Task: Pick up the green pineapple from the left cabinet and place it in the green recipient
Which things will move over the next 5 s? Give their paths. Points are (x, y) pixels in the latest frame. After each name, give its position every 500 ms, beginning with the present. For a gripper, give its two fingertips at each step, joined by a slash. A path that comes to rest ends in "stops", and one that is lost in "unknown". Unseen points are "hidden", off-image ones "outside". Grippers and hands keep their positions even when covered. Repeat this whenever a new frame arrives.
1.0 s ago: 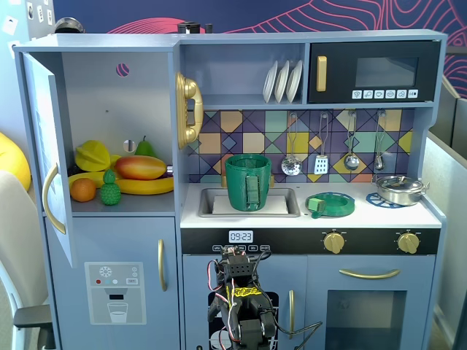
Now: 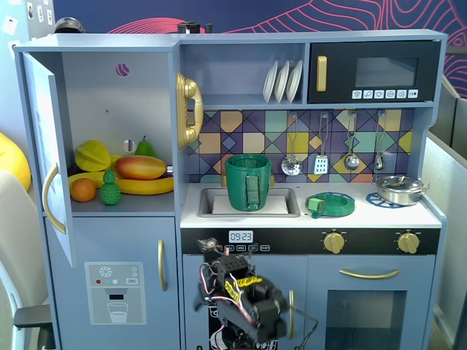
green toy pineapple: (110, 189) (110, 189) (110, 189) (110, 189) (110, 189) (110, 189) (110, 189) (108, 189) (115, 182) (149, 165) (199, 147)
gripper: (214, 301)/(203, 304) (161, 244)/(148, 250) (147, 205)/(129, 212) (143, 183)/(120, 190) (134, 179)/(110, 187) (133, 180)/(104, 189) (127, 178)/(98, 187) (106, 181)/(93, 185) (111, 178)/(104, 182) (141, 158)/(134, 163) (207, 135)/(199, 139)

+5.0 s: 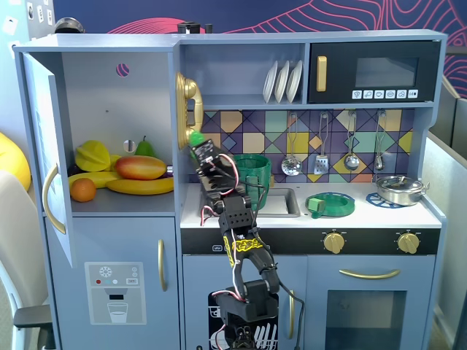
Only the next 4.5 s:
green toy pineapple: (199, 147) (232, 136) (246, 132) (247, 136) hidden hidden hidden hidden hidden hidden
gripper: (207, 135)/(199, 139) (249, 124)/(241, 126) (256, 126)/(249, 128) (258, 132)/(250, 134) (251, 129)/(226, 132) (242, 128)/(213, 128) (238, 187)/(207, 187) (240, 260)/(207, 258) (243, 312)/(208, 311) (244, 318)/(215, 319)

